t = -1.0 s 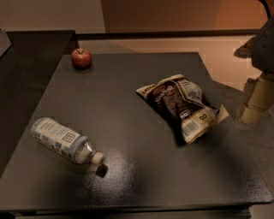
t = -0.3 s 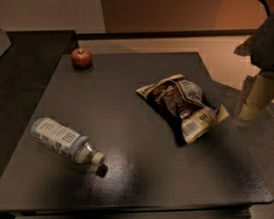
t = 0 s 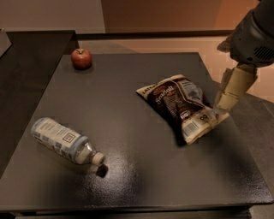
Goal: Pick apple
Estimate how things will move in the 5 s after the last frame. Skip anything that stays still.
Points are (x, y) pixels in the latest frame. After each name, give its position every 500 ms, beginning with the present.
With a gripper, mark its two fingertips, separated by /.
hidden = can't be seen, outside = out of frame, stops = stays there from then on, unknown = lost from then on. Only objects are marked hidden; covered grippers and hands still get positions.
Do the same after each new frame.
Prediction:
robot gripper: (218, 112)/(218, 48) (186, 97)/(192, 44) (161, 87)/(171, 42) (141, 83)/(154, 41) (124, 80)/(138, 40) (112, 76)/(127, 38) (103, 71)/(120, 37) (97, 70)/(115, 39) (92, 69)/(110, 41) (85, 69)/(104, 44) (78, 71)/(97, 46)

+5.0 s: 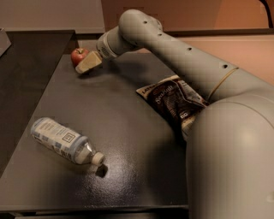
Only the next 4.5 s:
red apple: (81, 59) (81, 59) (81, 59) (81, 58) (82, 57) (81, 52) (83, 45) (85, 36) (88, 28) (88, 22)
robot gripper: (78, 71)/(97, 46) (74, 73)/(93, 47) (70, 75)/(89, 49) (71, 70)/(83, 50) (73, 64)/(80, 49) (74, 60)/(80, 45) (76, 54)/(82, 39) (78, 47)/(84, 31) (81, 39)/(86, 23) (83, 35)/(88, 18)

